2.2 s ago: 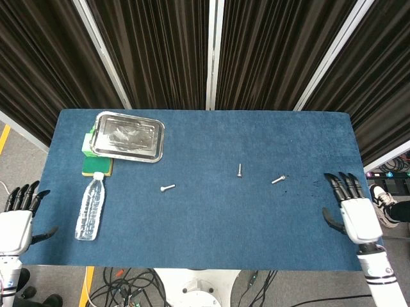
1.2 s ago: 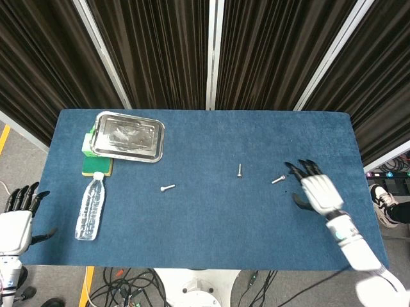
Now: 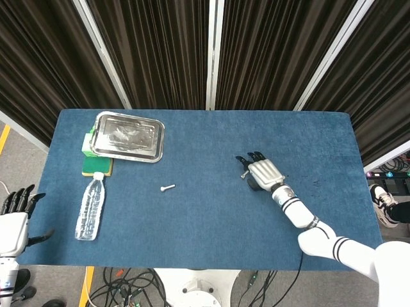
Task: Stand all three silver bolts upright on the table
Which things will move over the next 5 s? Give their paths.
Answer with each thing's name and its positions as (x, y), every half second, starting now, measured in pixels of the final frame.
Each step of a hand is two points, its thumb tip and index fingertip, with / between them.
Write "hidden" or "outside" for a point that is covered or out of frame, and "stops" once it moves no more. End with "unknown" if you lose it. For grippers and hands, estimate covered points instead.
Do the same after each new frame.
silver bolt: (246, 173) (250, 179) (250, 180) (250, 181) (251, 179) (252, 178) hidden hidden hidden (248, 180) (248, 180)
right robot hand: (248, 178)/(236, 157) (257, 178)/(246, 161) (258, 180)/(250, 170) (257, 181)/(253, 176) (257, 180)/(252, 172) (254, 178)/(248, 169) (250, 179)/(243, 171) (247, 180)/(241, 175) (247, 181)/(240, 177) (257, 180)/(248, 170) (269, 180)/(261, 169)

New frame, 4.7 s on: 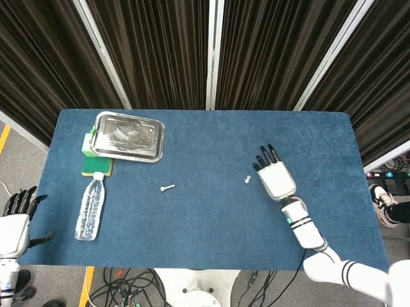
left robot hand: (54, 233)/(47, 196) (54, 234)/(47, 196) (54, 234)/(46, 197) (54, 234)/(46, 197) (54, 234)/(47, 197) (54, 234)/(47, 197) (54, 234)/(47, 197) (55, 233)/(48, 196) (75, 214)/(73, 178) (125, 185)/(129, 163) (155, 187)/(159, 172)
right robot hand: (263, 179)/(253, 164) (273, 181)/(266, 172) (277, 182)/(271, 176) (276, 182)/(270, 176) (277, 179)/(273, 174) (280, 176)/(278, 171) (280, 176)/(278, 171) (282, 176)/(279, 170) (298, 177)/(294, 164) (325, 184)/(321, 171) (336, 187)/(331, 175)

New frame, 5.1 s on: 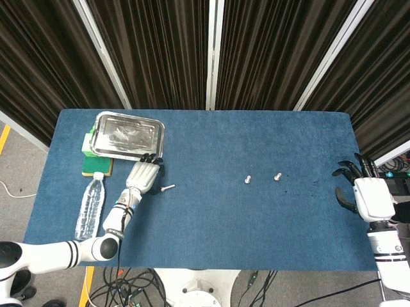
left robot hand: (160, 189)/(163, 175) (168, 193)/(170, 181) (173, 194)/(173, 183) (176, 197)/(174, 188) (171, 196)/(172, 188) (174, 195)/(175, 187) (176, 191)/(177, 184) (174, 189)/(174, 183) (172, 189)/(172, 182) (160, 185)/(163, 171) (109, 176)/(111, 148)
right robot hand: (337, 187)/(332, 175) (341, 189)/(336, 177) (344, 189)/(340, 177) (345, 190)/(341, 177) (346, 191)/(342, 178) (347, 190)/(343, 177) (347, 190)/(343, 177) (347, 191)/(343, 178) (347, 191)/(344, 178) (349, 191)/(345, 175) (351, 194)/(348, 167)

